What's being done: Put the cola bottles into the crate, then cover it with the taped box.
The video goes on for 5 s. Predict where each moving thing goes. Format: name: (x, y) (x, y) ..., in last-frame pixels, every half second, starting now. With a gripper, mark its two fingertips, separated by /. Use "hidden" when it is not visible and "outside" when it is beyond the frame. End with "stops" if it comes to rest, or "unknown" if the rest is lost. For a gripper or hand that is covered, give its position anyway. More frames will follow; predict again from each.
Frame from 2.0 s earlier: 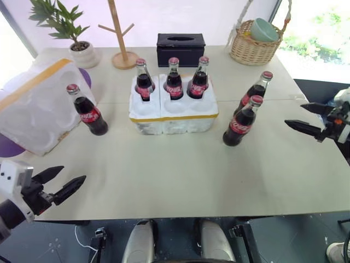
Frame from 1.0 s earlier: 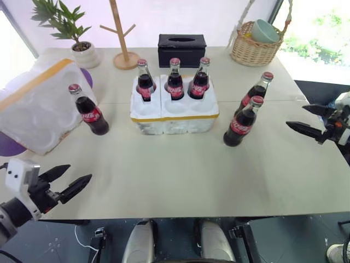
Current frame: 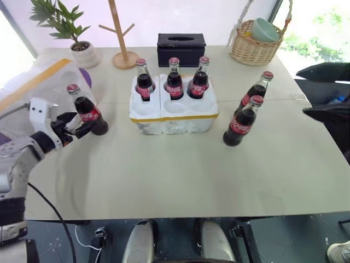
glass cola bottle: (89, 112) (89, 112) (92, 113) (131, 68) (144, 87) (147, 98) stops
glass cola bottle: (242, 123) (242, 123) (242, 123) (242, 123) (242, 123) (242, 123) (242, 123) (242, 123) (245, 123) (249, 122) (222, 50)
left gripper: (78, 113)/(97, 122) (90, 107)/(110, 111) (95, 110)/(113, 117) (139, 70)/(155, 79) (151, 89)/(162, 99) (151, 93)/(160, 110) (151, 103)/(160, 123) (150, 114)/(160, 136) (152, 114)/(162, 137) (155, 112)/(166, 136) (145, 107)/(158, 129)
right gripper: (296, 74)/(302, 111) (276, 73)/(280, 111) (274, 70)/(274, 104) (266, 79)/(262, 111) (270, 84)/(261, 113) (270, 85)/(260, 112) (267, 105)/(253, 123) (264, 124)/(245, 134) (257, 125)/(237, 131) (249, 122)/(230, 127) (211, 56)/(194, 64)

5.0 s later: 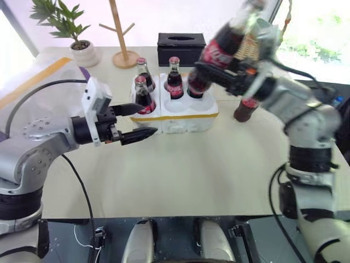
glass cola bottle: (222, 50) (184, 81) (173, 90) (177, 97) stops
glass cola bottle: (253, 98) (253, 98) (253, 98) (253, 98) (253, 98) (253, 98) (254, 93) (240, 84) (212, 85) (206, 93) (204, 96)
left gripper: (145, 107)/(158, 129) (142, 107)/(156, 128) (143, 105)/(157, 127) (144, 101)/(159, 123) (156, 101)/(171, 124) (160, 102)/(173, 124) (159, 102)/(172, 125) (157, 100)/(171, 123) (153, 100)/(167, 123) (143, 102)/(158, 125) (69, 107)/(84, 134)
right gripper: (211, 56)/(194, 64) (180, 87)/(168, 95) (173, 94)/(160, 105) (189, 93)/(176, 107) (278, 109)/(255, 112) (266, 101)/(244, 104) (258, 88)/(242, 91) (240, 80)/(224, 85) (213, 82)/(197, 93) (212, 87)/(198, 103) (249, 66)/(239, 89)

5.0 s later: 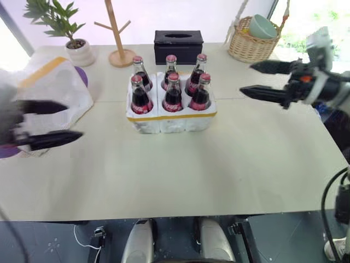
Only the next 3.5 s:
white foam box with yellow tape: (42, 106) (42, 106) (42, 106) (43, 102) (47, 99) (94, 11) (174, 45) (179, 75)
left gripper: (69, 107)/(84, 134) outside outside (4, 129)/(19, 139) (9, 126)/(23, 135) (36, 33)/(46, 47) (116, 37)/(119, 48) (129, 70)/(130, 79)
right gripper: (249, 66)/(239, 89) (238, 55)/(235, 82) (235, 56)/(230, 81) (241, 60)/(234, 83) (250, 68)/(241, 91) (250, 75)/(238, 95) (266, 80)/(250, 98) (269, 87)/(254, 104)

